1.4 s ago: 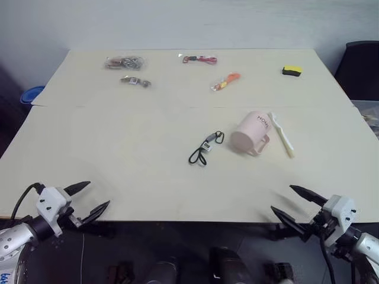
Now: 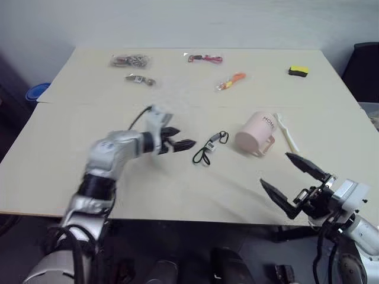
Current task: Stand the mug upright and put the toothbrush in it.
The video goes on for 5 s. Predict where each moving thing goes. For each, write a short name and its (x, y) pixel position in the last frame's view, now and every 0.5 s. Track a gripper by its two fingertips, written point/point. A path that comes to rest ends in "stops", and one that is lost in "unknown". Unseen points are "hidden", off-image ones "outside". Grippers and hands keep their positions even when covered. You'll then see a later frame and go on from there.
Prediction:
black lanyard with clip: (210, 147) (165, 156) (107, 167) (49, 179) (41, 186) (40, 187) (39, 189) (35, 192) (35, 191) (30, 194) (29, 195)
pink mug: (256, 133) (258, 133) (257, 133) (256, 133) (247, 130) (246, 127) (246, 121) (243, 120) (238, 117) (229, 114) (203, 117)
white toothbrush: (287, 135) (288, 135) (288, 135) (287, 135) (277, 132) (277, 131) (276, 130) (273, 129) (273, 128) (269, 127) (269, 128)
left gripper: (181, 131)/(197, 142) (157, 139)/(171, 148) (104, 152)/(116, 158) (52, 165)/(62, 167) (102, 165)/(116, 184) (141, 169)/(152, 194) (147, 172)/(159, 196) (148, 170)/(161, 195) (154, 165)/(166, 190) (154, 156)/(167, 183) (140, 149)/(155, 173)
right gripper: (285, 153)/(260, 179) (274, 151)/(250, 177) (257, 152)/(237, 179) (240, 153)/(224, 182) (289, 171)/(269, 188) (278, 155)/(265, 161) (255, 137)/(250, 141) (262, 132)/(257, 135) (253, 122)/(250, 126) (245, 113)/(241, 120) (233, 112)/(226, 121)

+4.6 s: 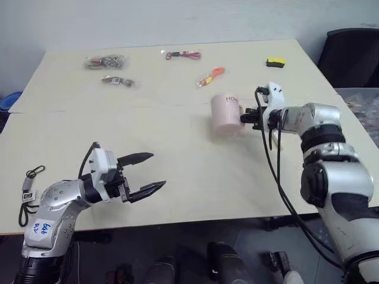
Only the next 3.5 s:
black lanyard with clip: (29, 195) (30, 195) (31, 194) (34, 192) (39, 189) (37, 189) (30, 195) (28, 196)
pink mug: (227, 114) (198, 122) (174, 149) (175, 149) (179, 148) (178, 148) (172, 149) (171, 150)
white toothbrush: (268, 127) (269, 128) (271, 128) (271, 128) (277, 129) (275, 120) (176, 80) (184, 137)
left gripper: (154, 154)/(166, 181) (138, 149)/(153, 173) (126, 149)/(143, 169) (124, 153)/(140, 175) (140, 149)/(154, 173) (143, 157)/(158, 179) (137, 141)/(155, 162) (132, 143)/(150, 163)
right gripper: (244, 111)/(240, 119) (232, 116)/(224, 126) (228, 132)/(214, 152) (324, 164)/(300, 179) (291, 129)/(273, 136) (278, 127)/(274, 129) (182, 102)/(175, 106) (178, 127)/(169, 147)

